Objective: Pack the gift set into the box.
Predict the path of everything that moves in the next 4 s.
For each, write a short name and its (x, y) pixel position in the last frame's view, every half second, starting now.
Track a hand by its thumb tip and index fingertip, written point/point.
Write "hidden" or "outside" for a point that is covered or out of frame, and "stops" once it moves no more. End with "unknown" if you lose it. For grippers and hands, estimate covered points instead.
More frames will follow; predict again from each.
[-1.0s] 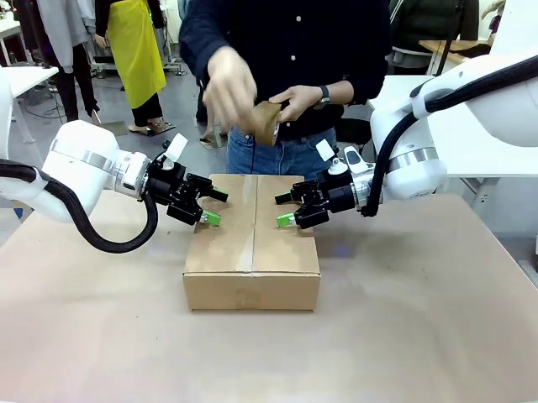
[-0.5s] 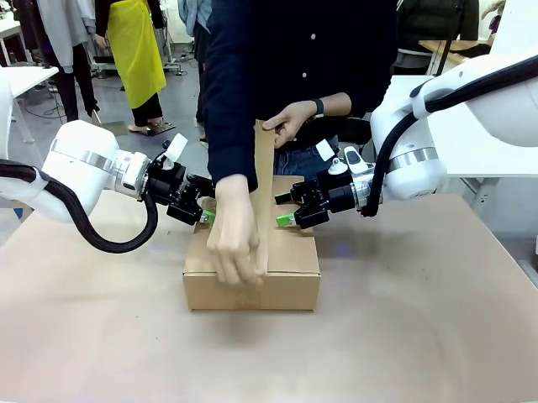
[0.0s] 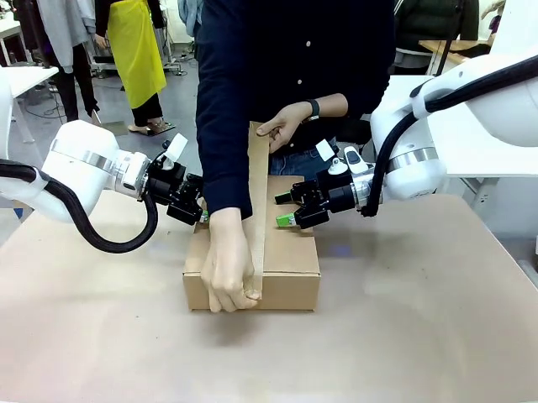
strip of brown packing tape: (256, 209) (254, 212) (253, 214) (253, 216) (253, 220) (252, 225) (252, 229) (252, 234) (252, 236)
hand on the left: (259, 296)/(253, 305) (282, 286)/(258, 292) (292, 278)/(262, 301) (282, 233)/(261, 282) (282, 199)/(263, 246) (282, 165)/(265, 209) (276, 156)/(267, 187) (265, 163)/(257, 181) outside
hand on the right: (257, 132)/(266, 152) (256, 136)/(264, 154) (256, 139)/(266, 157) (254, 144)/(266, 160) (254, 144)/(266, 160) (255, 144)/(266, 160) (259, 150)/(268, 168) (273, 166)/(279, 180) (281, 179)/(287, 191)

